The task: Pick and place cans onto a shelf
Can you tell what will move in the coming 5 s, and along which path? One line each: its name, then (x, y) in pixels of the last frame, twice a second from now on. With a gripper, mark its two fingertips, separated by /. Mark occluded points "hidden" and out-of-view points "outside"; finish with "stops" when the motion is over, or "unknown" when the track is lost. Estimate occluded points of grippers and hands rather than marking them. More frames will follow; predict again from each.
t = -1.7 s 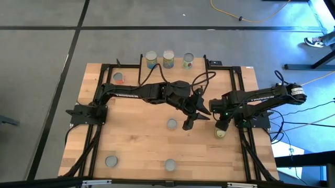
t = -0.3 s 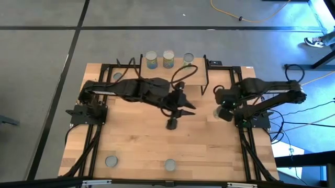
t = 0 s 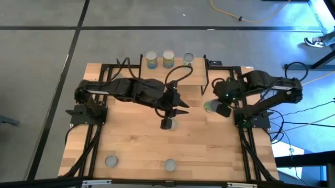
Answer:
yellow-green labeled can: (211, 106) (201, 85) (201, 73) (201, 71) (200, 72) (200, 70) hidden hidden hidden (200, 62) (200, 61)
robot's left gripper: (189, 108)/(189, 112) (188, 112)/(187, 117) (183, 112)/(182, 117) (181, 113)/(180, 118) (181, 113)/(180, 118) (181, 113)/(180, 118) (181, 113)/(180, 118) (176, 102)/(177, 107) (171, 86)/(173, 90) (171, 83)/(173, 86) (171, 83)/(173, 86)
robot's right gripper: (218, 101)/(218, 101) (207, 80)/(207, 80) (206, 67)/(206, 67) (204, 65)/(204, 65) (203, 65)/(203, 65) (204, 64)/(205, 62) (196, 63)/(196, 62) (193, 72)/(193, 72) (200, 79)/(200, 79) (202, 71)/(202, 71) (202, 66)/(202, 66)

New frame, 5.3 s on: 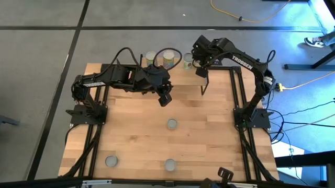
robot's left gripper: (171, 83)/(173, 86) (172, 87)/(173, 90) (161, 102)/(162, 106) (155, 128)/(154, 132) (166, 143)/(166, 147) (172, 156)/(172, 160) (173, 155)/(173, 158) (172, 157)/(172, 161) (171, 158)/(171, 162) (170, 157)/(170, 161) (170, 157)/(170, 157)
robot's right gripper: (203, 65)/(203, 65) (206, 64)/(206, 64) (210, 60)/(210, 60) (214, 65)/(214, 64) (218, 65)/(218, 65) (221, 69)/(221, 69) (220, 72)/(220, 72) stops

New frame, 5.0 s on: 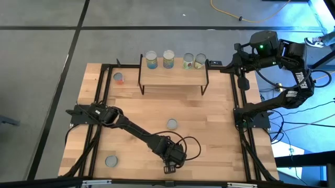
robot's left gripper: (170, 157)/(170, 157) (177, 152)/(177, 152) (167, 123)/(167, 123) (157, 85)/(157, 86) (159, 68)/(159, 68) (165, 71)/(165, 71) (168, 72)/(168, 72) (167, 70)/(168, 71) (169, 68)/(170, 70) (156, 59)/(157, 61) (137, 49)/(139, 49)
robot's right gripper: (220, 72)/(220, 72) (220, 72)/(220, 72) (221, 72)/(221, 72) (218, 72)/(218, 72) (214, 70)/(214, 70) (213, 69)/(213, 69) stops

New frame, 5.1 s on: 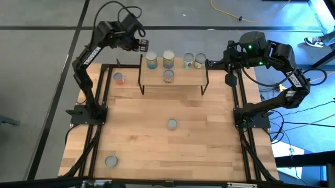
red and white can: (119, 78) (119, 78) (119, 78) (119, 78) (119, 78) (119, 78) (119, 78) (118, 79) (117, 79) (115, 78) (114, 74)
robot's left gripper: (136, 47)/(137, 47) (128, 57)/(130, 57) (120, 72)/(122, 72) (120, 77)/(121, 77) (118, 76)/(120, 77) (118, 78)/(119, 79) (119, 78)/(121, 79) (120, 78)/(121, 79) (118, 81)/(119, 82) (117, 81)/(117, 81) (116, 76)/(116, 76)

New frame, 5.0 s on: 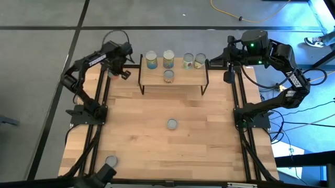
red and white can: (114, 74) hidden hidden hidden hidden (150, 77) (150, 77) hidden hidden hidden hidden
robot's left gripper: (116, 76)/(116, 76) (121, 60)/(121, 60) (139, 67)/(139, 67) (149, 80)/(149, 80) (148, 79)/(148, 79) (148, 78)/(148, 79) (149, 79)/(149, 80) (153, 74)/(154, 76) (159, 94)/(160, 96) (168, 110)/(169, 112) (158, 116)/(159, 119)
robot's right gripper: (211, 62)/(211, 61) (211, 62)/(211, 61) (211, 62)/(211, 61) (211, 62)/(211, 61) (211, 62)/(211, 61) (211, 62)/(211, 61) (211, 62)/(211, 61) (211, 63)/(211, 63) (214, 73)/(214, 73) stops

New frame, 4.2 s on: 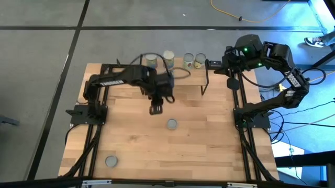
short teal can: (111, 161) (111, 161) (111, 161) (111, 161) (111, 161) (111, 161) (111, 161) (111, 161) (112, 160) (117, 157) (128, 148)
robot's left gripper: (162, 103)/(162, 105) (171, 112)/(171, 114) (152, 119)/(153, 122) (131, 122)/(132, 124) (116, 143)/(118, 145) (106, 149)/(107, 151) (109, 153)/(109, 156) (110, 154)/(110, 156) (110, 152)/(111, 154) (115, 152)/(115, 152) (126, 143)/(126, 143)
robot's right gripper: (214, 73)/(214, 73) (214, 73)/(214, 73) (214, 73)/(214, 73) (214, 74)/(214, 74) (213, 76)/(213, 76) (215, 83)/(215, 83) (216, 86)/(216, 86) stops

